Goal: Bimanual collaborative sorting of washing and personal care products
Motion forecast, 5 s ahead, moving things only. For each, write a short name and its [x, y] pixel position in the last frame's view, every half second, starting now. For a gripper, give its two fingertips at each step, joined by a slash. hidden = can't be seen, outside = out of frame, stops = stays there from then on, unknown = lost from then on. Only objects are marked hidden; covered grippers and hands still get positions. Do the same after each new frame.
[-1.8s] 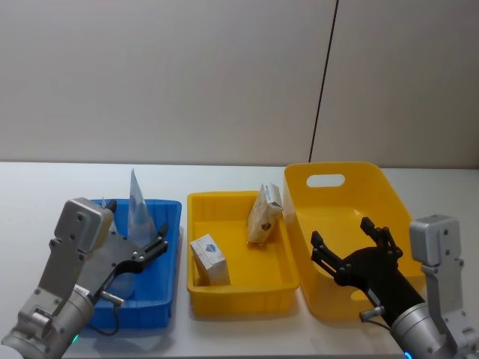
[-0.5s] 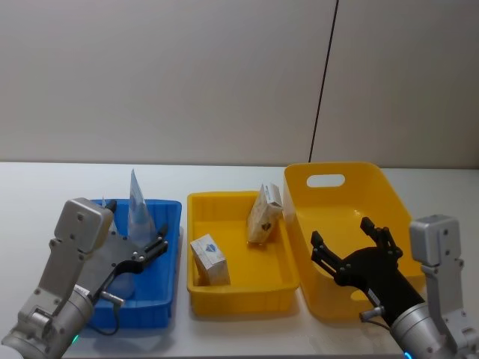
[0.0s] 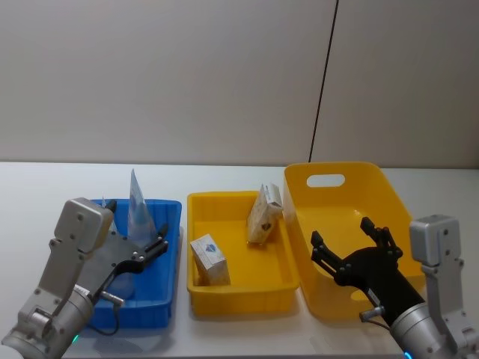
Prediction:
robot's right gripper: [314, 234]/[362, 220] [307, 233]/[353, 216] [275, 243]/[315, 220] [227, 262]/[263, 238] [207, 270]/[243, 245] [198, 274]/[235, 248] [198, 273]/[235, 248] [199, 266]/[237, 243] [198, 263]/[236, 241] [206, 257]/[228, 244] [211, 254]/[224, 247]

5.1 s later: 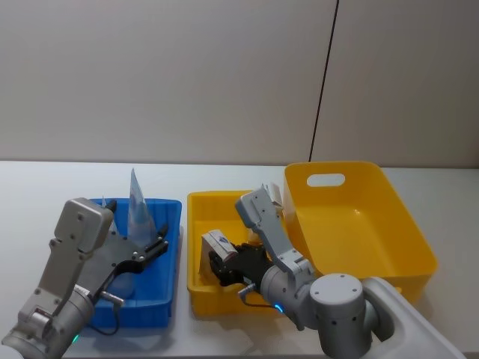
white soap box: [218, 259] [220, 246] [234, 202] [290, 145] [342, 157] [366, 170] [357, 179] [350, 231] [365, 270] [367, 275] [367, 275]
robot's left gripper: [116, 204]/[164, 228] [116, 204]/[164, 228] [116, 204]/[164, 228] [116, 204]/[164, 228] [116, 204]/[164, 228] [116, 204]/[164, 228] [116, 204]/[164, 228] [116, 204]/[164, 228] [116, 204]/[164, 228] [107, 209]/[157, 229] [97, 220]/[147, 232]
robot's right gripper: [211, 254]/[224, 247] [213, 241]/[226, 234] [227, 190]/[242, 182] [292, 134]/[307, 126] [351, 146]/[366, 138] [358, 161]/[372, 153] [348, 171]/[361, 163] [339, 177]/[364, 163] [331, 182]/[371, 160] stops

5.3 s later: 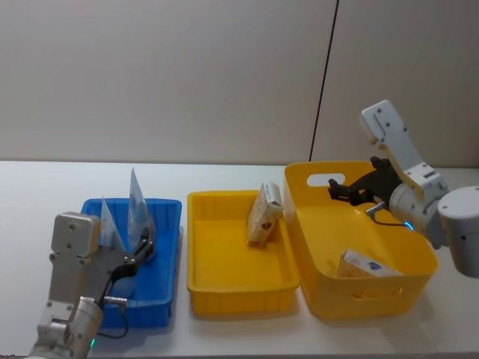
light blue cleanser tube: [114, 252] [114, 252] [114, 252] [113, 252] [112, 252] [112, 252] [112, 252] [111, 251] [111, 245] [109, 217] [108, 190]
robot's left gripper: [95, 222]/[145, 232] [95, 223]/[145, 230] [92, 229]/[140, 235] [90, 235]/[133, 241] [100, 239]/[120, 241] [103, 240]/[116, 242] [103, 240]/[116, 242] [103, 240]/[116, 242] [102, 233]/[115, 233] [90, 221]/[103, 220] [81, 197]/[93, 192]

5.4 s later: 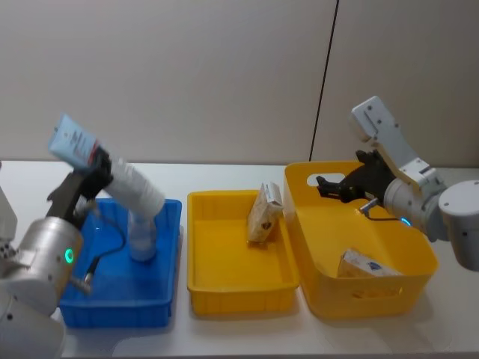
light blue cleanser tube: [107, 168] [119, 125] [129, 106] [133, 101] [135, 99] [140, 104] [149, 112] [153, 114] [152, 115] stops
robot's left gripper: [89, 157]/[100, 151] [102, 111]/[111, 102] [112, 95]/[121, 87] [117, 91]/[127, 83] [117, 88]/[128, 81] [123, 95]/[134, 87] [134, 102]/[145, 95] [138, 103]/[150, 97] stops
robot's right gripper: [317, 180]/[355, 154] [292, 185]/[324, 153] [272, 176]/[302, 141] [235, 161]/[265, 122] [215, 171]/[244, 133] [202, 175]/[231, 138] [188, 180]/[217, 143] [172, 182]/[201, 145] [166, 176]/[194, 137] [155, 168]/[183, 128] [155, 157]/[173, 132]

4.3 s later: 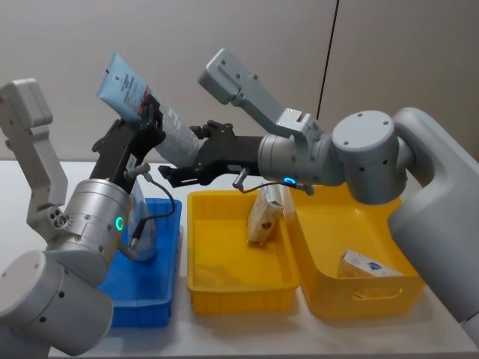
light blue cleanser tube: [150, 114] [149, 114] [149, 114] [149, 115] [152, 115] [171, 113] [217, 108] [289, 112] [339, 139] [353, 156] [358, 170]
robot's left gripper: [137, 106]/[149, 101] [137, 105]/[149, 100] [137, 104]/[149, 100] [137, 104]/[149, 100] [130, 105]/[157, 96] [120, 109]/[168, 92] stops
robot's right gripper: [159, 170]/[187, 131] [154, 161]/[176, 129] [155, 154]/[170, 133] [156, 152]/[169, 134] [158, 150]/[168, 135] [166, 146]/[175, 134] [223, 133]/[231, 125] [293, 133]/[301, 126] [343, 161]/[350, 156] [363, 192]/[369, 187] [362, 193]/[368, 189]

